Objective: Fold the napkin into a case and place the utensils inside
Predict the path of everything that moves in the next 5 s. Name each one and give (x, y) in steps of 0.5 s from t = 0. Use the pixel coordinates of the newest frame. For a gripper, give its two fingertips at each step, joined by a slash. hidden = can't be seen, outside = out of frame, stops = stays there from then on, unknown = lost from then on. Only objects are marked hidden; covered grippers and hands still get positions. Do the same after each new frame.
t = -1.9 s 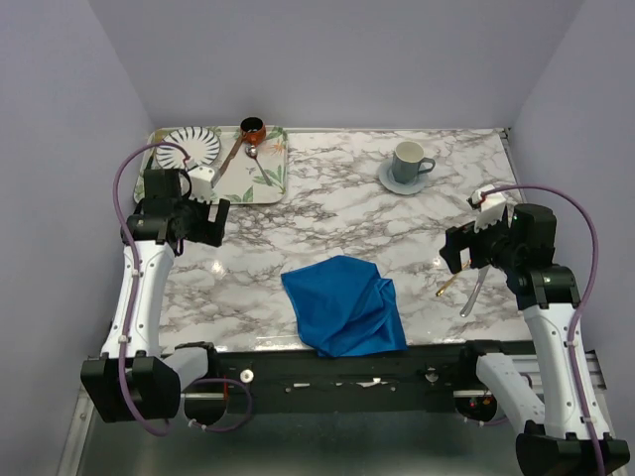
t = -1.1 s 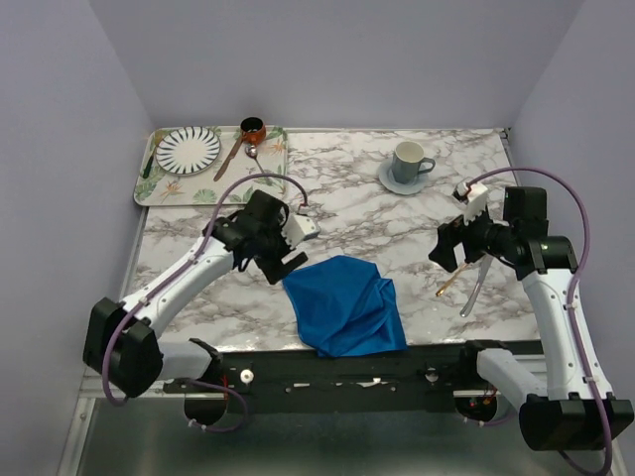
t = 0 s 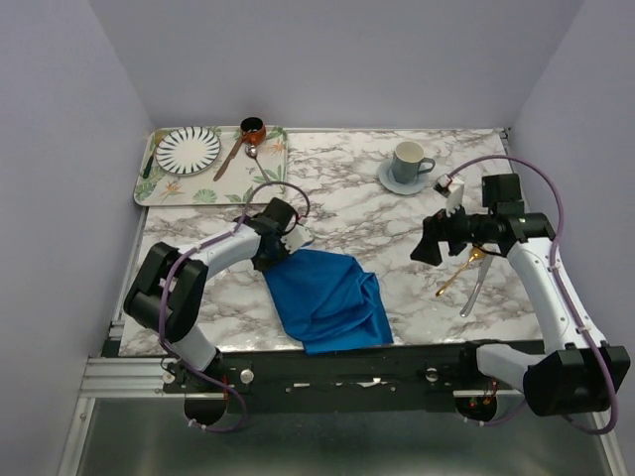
blue cloth napkin: (326, 299) (315, 295) (313, 295) (329, 252) (347, 239) (331, 289) (331, 288) (329, 282) (326, 271) (323, 263) (323, 262)
robot's left gripper: (263, 267)/(263, 267) (247, 256)/(247, 256) (250, 257)/(250, 257) (260, 228)/(260, 228) (260, 233)/(260, 233) (250, 272)/(250, 272) (255, 262)/(255, 262) (247, 254)/(247, 254) (242, 249)/(242, 249) (244, 253)/(244, 253) (246, 253)/(246, 253)
robot's right gripper: (412, 255)/(431, 239) (367, 260)/(380, 250) (341, 272)/(353, 265) (356, 249)/(356, 249) (369, 309)/(371, 284) (380, 310)/(383, 288) (390, 332)/(389, 314) (383, 280)/(386, 266) (388, 282)/(390, 263) (391, 331)/(391, 313) (386, 320)/(386, 320)

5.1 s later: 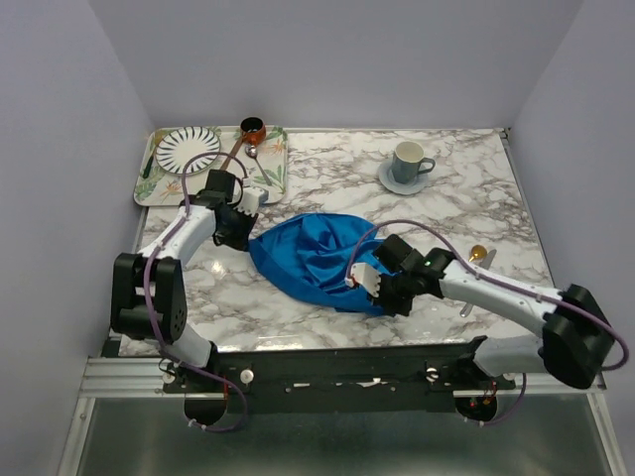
blue cloth napkin: (323, 262) (347, 244) (363, 260) (353, 266) (342, 272) (342, 272) (343, 271) (350, 261) (387, 222) (343, 212) (352, 279)
robot's left gripper: (246, 248)/(246, 248) (228, 212)/(228, 212) (250, 274)/(250, 274) (256, 303)/(256, 324) (261, 312)/(258, 332) (266, 325)/(257, 343) (265, 321)/(263, 326) (271, 271)/(271, 271) (258, 158)/(258, 158) (211, 184)/(211, 184) (225, 182)/(225, 182)
robot's right gripper: (387, 312)/(387, 312) (432, 206)/(432, 206) (431, 233)/(431, 233) (429, 270)/(429, 270) (428, 271)/(428, 271) (428, 273)/(428, 273) (428, 274)/(428, 274) (435, 259)/(435, 259) (477, 143)/(477, 143) (527, 158)/(527, 158) (483, 198)/(483, 198)

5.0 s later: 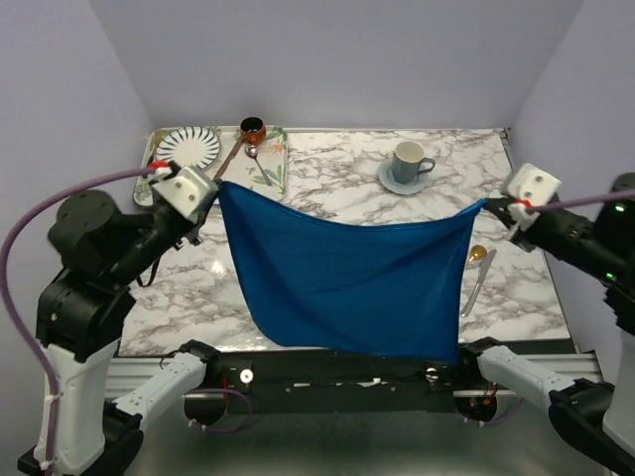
blue cloth napkin: (352, 280) (338, 278) (340, 252) (340, 262) (339, 268) (339, 270) (339, 270) (338, 271) (338, 276) stops
robot's left gripper: (225, 182)/(225, 182) (251, 172)/(251, 172) (260, 175)/(260, 175) (255, 228)/(255, 228) (252, 270)/(252, 270) (259, 277)/(259, 278) (259, 283)/(259, 285) (255, 279)/(255, 279) (253, 293)/(253, 293) (252, 294)/(252, 294) (251, 298)/(251, 298)
robot's right gripper: (483, 198)/(483, 198) (432, 190)/(432, 190) (422, 185)/(422, 185) (431, 231)/(431, 231) (424, 267)/(424, 267) (423, 275)/(423, 275) (422, 277)/(422, 277) (424, 277)/(424, 277) (425, 302)/(425, 302) (425, 298)/(425, 298) (425, 310)/(425, 310)

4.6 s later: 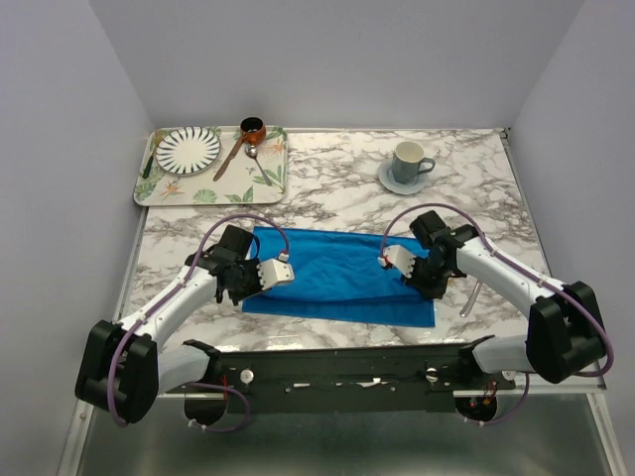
robot's left gripper: (252, 295)/(252, 295) (251, 299)/(251, 299) (251, 297)/(251, 297) (250, 297)/(251, 304) (258, 279)/(262, 292) (256, 293)/(257, 298) (250, 290)/(255, 304) (273, 196)/(296, 222) (301, 210)/(321, 218) (310, 227)/(326, 222) (305, 233)/(317, 224)
robot's right gripper: (425, 299)/(425, 299) (425, 312)/(425, 312) (426, 307)/(426, 307) (426, 324)/(428, 308) (413, 308)/(419, 291) (405, 293)/(412, 278) (398, 281)/(406, 263) (373, 210)/(395, 187) (335, 202)/(351, 191) (320, 224)/(332, 228) (330, 228)/(340, 238)

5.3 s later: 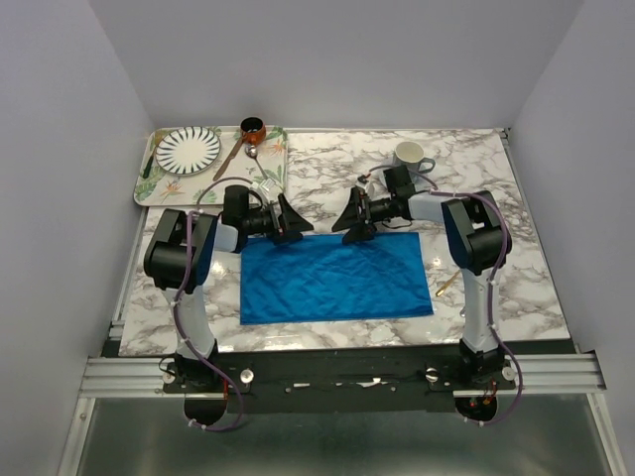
robot's left gripper: (300, 234)/(312, 225) (294, 229)/(304, 223) (284, 238)/(294, 229) (274, 237)/(283, 229) (270, 235)/(280, 228) (334, 233)/(346, 227) (348, 231)/(361, 222) (340, 234)/(352, 224) (312, 236)/(320, 225) (272, 236)/(282, 225) (283, 254)/(287, 257)
robot's right gripper: (333, 230)/(342, 241) (339, 226)/(347, 237) (364, 225)/(370, 240) (380, 225)/(386, 241) (390, 224)/(396, 240) (371, 217)/(379, 232) (371, 221)/(381, 239) (372, 220)/(383, 239) (372, 220)/(383, 239) (373, 220)/(384, 238) (382, 219)/(393, 228)

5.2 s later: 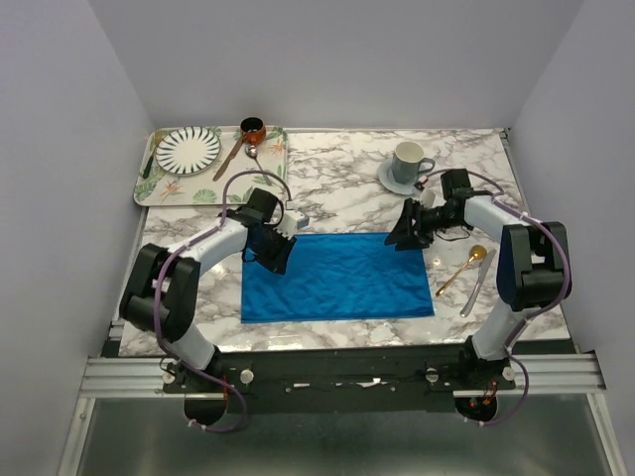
blue cloth napkin: (335, 277) (324, 266) (323, 265) (323, 265) (323, 264) (323, 264) (334, 266) (348, 268) (361, 270) (363, 271) (348, 275)
robot's left gripper: (281, 269)/(284, 272) (270, 252)/(276, 257) (224, 245)/(244, 250) (227, 250)/(245, 253) (231, 249)/(244, 251) (244, 249)/(244, 249) (270, 246)/(270, 246) (334, 254)/(334, 254) (378, 263)/(380, 263) (331, 230)/(345, 232) (290, 263)/(299, 277)
robot's right gripper: (386, 241)/(395, 247) (392, 244)/(403, 248) (400, 253)/(414, 257) (404, 262)/(420, 267) (404, 263)/(417, 267) (403, 263)/(415, 268) (404, 265)/(413, 268) (404, 265)/(412, 268) (404, 265)/(412, 268) (405, 266)/(409, 267) (383, 288)/(388, 289)

